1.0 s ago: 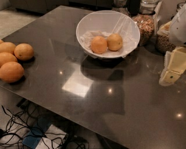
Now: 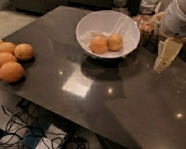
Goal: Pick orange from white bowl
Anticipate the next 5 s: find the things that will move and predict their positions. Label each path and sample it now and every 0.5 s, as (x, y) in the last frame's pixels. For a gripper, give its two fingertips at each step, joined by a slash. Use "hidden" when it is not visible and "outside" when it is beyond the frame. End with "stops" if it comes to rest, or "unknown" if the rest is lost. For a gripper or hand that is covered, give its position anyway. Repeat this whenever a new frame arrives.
robot gripper: (157, 71)/(151, 20) (152, 60)/(146, 14) (146, 54)/(142, 12) (140, 52)/(140, 13) (134, 49)/(138, 14) (130, 49)/(134, 16) (127, 48)/(130, 17) (122, 48)/(124, 21) (118, 46)/(118, 27) (117, 47)/(115, 29) (117, 48)/(114, 30)

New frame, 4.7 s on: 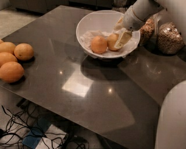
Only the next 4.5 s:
yellowish orange: (115, 42) (115, 42) (115, 42) (115, 42) (114, 42) (116, 40) (117, 39) (119, 38) (120, 36) (120, 34)
robot gripper: (116, 47)/(115, 29) (117, 49)/(114, 30) (117, 49)/(113, 31) (117, 50)/(113, 32) (116, 51)/(112, 33) (117, 50)/(114, 32) (119, 49)/(116, 31) (121, 48)/(117, 29) (121, 47)/(118, 26) (121, 47)/(119, 24)

